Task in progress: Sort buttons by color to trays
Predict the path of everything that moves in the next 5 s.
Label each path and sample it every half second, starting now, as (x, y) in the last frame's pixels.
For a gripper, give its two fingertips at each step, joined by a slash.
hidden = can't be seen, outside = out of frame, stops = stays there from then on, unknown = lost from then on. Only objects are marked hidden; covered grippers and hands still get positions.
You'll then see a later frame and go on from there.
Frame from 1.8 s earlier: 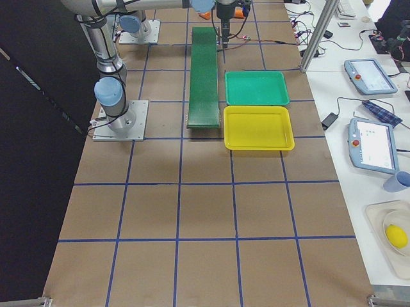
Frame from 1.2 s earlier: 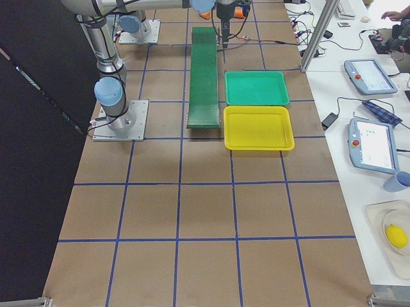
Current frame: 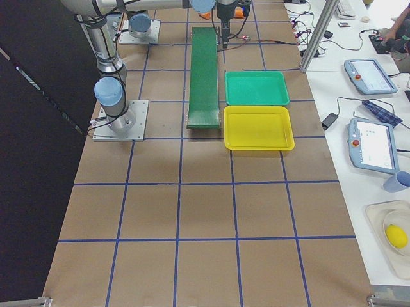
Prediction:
orange cylinder with white print: (204, 15) (204, 15) (204, 15) (204, 15) (204, 15) hidden hidden hidden hidden (204, 34) (203, 37)
robot's left gripper: outside outside outside (207, 3)/(201, 7) (203, 12)/(196, 16) (205, 14)/(199, 18) (207, 11)/(203, 14) (210, 15)/(204, 17) (207, 28)/(200, 30) (211, 24)/(199, 29) (223, 2)/(214, 7)

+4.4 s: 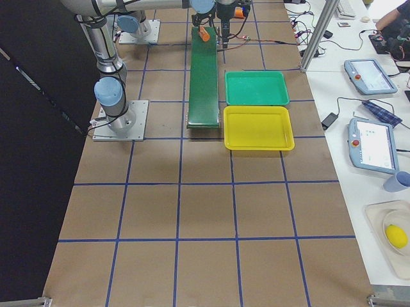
orange cylinder with white print: (204, 34) (203, 36) (203, 38) (203, 39) (203, 41) (203, 43) (203, 45) (203, 47) (203, 49) (203, 51) (203, 53)
robot's left gripper: (208, 28)/(198, 32) (220, 6)/(210, 11) outside/(223, 4) (223, 6)/(220, 10) (219, 13)/(216, 17) (218, 14)/(216, 18) (218, 15)/(217, 17) (216, 14)/(216, 17) (209, 21)/(209, 24) (203, 31)/(203, 36) (220, 13)/(221, 20)

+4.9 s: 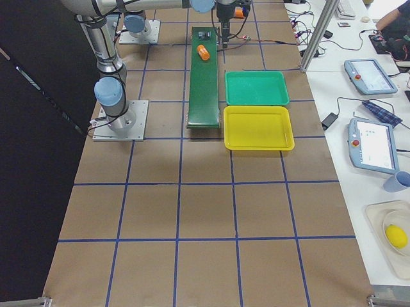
orange cylinder with white print: (203, 52) (203, 55) (203, 57) (203, 59) (203, 61) (203, 63) (203, 65) (203, 67) (203, 69) (203, 71) (203, 73)
plain orange cylinder: (239, 13) (239, 13) (239, 13) (239, 13) hidden hidden (206, 33) (206, 34) (206, 36) stops
green push button: (204, 35) (204, 37) (204, 39) (204, 41) (204, 43) (204, 44) (204, 46) (204, 48) (204, 50) (204, 52) (204, 54)
robot's left gripper: (217, 16)/(218, 23) (234, 6)/(234, 13) (238, 12)/(237, 18) (234, 17)/(233, 20) (225, 16)/(226, 20) (207, 24)/(207, 28) (204, 29)/(205, 34) (221, 7)/(221, 15) outside/(230, 6) (229, 6)/(227, 12) (226, 11)/(225, 15)

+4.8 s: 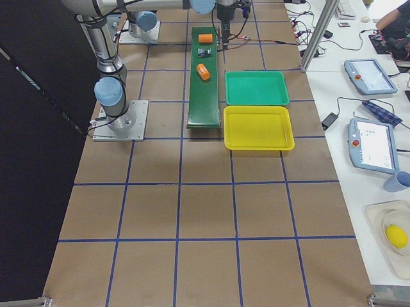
orange cylinder with white print: (203, 72) (203, 74) (203, 76) (203, 78) (203, 80) (203, 82) (203, 84) (203, 87) (202, 89) (202, 91) (202, 94)
plain orange cylinder: (206, 38) (206, 40) (206, 42) (206, 43) (206, 45) (206, 47) (205, 49) (205, 51) (205, 53) (205, 55) (205, 57)
green push button: (204, 53) (204, 55) (204, 56) (204, 58) (204, 60) (204, 62) (204, 64) (204, 66) (204, 68) (204, 70) (204, 72)
yellow push button: hidden hidden hidden (211, 23) (210, 29) (209, 34) hidden hidden hidden hidden hidden
robot's left gripper: (227, 9)/(225, 15) (226, 9)/(225, 12) (220, 15)/(220, 18) (207, 24)/(207, 27) (207, 26)/(208, 31) (218, 3)/(218, 10) outside/(221, 2) outside/(219, 4) (223, 2)/(218, 7) (221, 4)/(216, 9) (219, 5)/(214, 9)
robot's right gripper: (225, 37)/(225, 49) (224, 38)/(224, 50) (224, 38)/(224, 50) (224, 38)/(224, 50) (224, 38)/(224, 50) (224, 35)/(225, 47) (222, 35)/(222, 46) (212, 53)/(211, 63) (209, 67)/(209, 77) (202, 73)/(203, 83) (198, 73)/(199, 84)

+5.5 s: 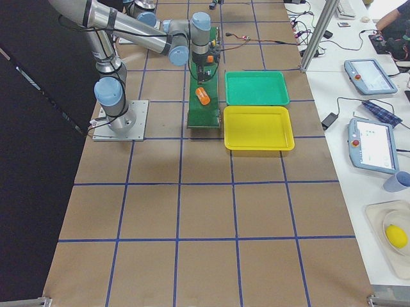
orange cylinder with white print: (202, 96) (202, 98) (202, 101) (202, 103) (202, 106) (202, 108) (202, 111) (202, 113) (202, 115) (205, 125) (208, 137)
plain orange cylinder: (206, 59) (206, 60) (206, 62) (206, 64) (206, 66) (206, 68) (206, 70) (205, 72) (205, 74) (205, 77) (205, 79)
green push button: (204, 74) (204, 76) (204, 78) (205, 80) (205, 82) (206, 83) (210, 84) (227, 87) (244, 89) (248, 90) (248, 90)
yellow push button: (209, 45) hidden hidden hidden hidden hidden hidden hidden (209, 59) (209, 61) (209, 63)
robot's left gripper: (219, 2)/(216, 6) (212, 15)/(212, 20) (207, 28)/(208, 34) (209, 23)/(210, 31) (213, 4)/(213, 10) outside/(208, 2) (212, 1)/(207, 6) (212, 5)/(207, 10) (212, 3)/(208, 8) (213, 9)/(212, 14) (206, 24)/(206, 31)
robot's right gripper: (198, 73)/(200, 84) (198, 73)/(199, 84) (198, 73)/(200, 85) (199, 74)/(200, 86) (198, 76)/(199, 87) (198, 81)/(199, 89) (202, 81)/(203, 86) (223, 75)/(224, 81) (242, 77)/(244, 83) (241, 73)/(244, 85) (236, 68)/(238, 80)

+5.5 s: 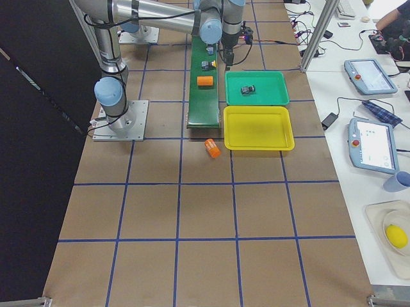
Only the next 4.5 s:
plain orange cylinder: (205, 81) (205, 84) (205, 86) (205, 88) (205, 91) (205, 94) (205, 96) (205, 99) (205, 101) (205, 104)
yellow push button: (209, 65) (209, 68) (209, 70) (209, 72) (209, 74) (209, 76) (209, 78) (209, 80) (209, 82) (210, 84)
robot's left gripper: (206, 28)/(207, 35) (215, 12)/(216, 20) outside outside stops
robot's right gripper: (225, 58)/(227, 70) (210, 68)/(211, 80) (209, 71)/(210, 82) (208, 71)/(209, 83) (208, 71)/(209, 83) (208, 71)/(209, 83) (205, 74)/(206, 85) (205, 76)/(205, 87) (204, 78)/(205, 89) (205, 83)/(205, 88)

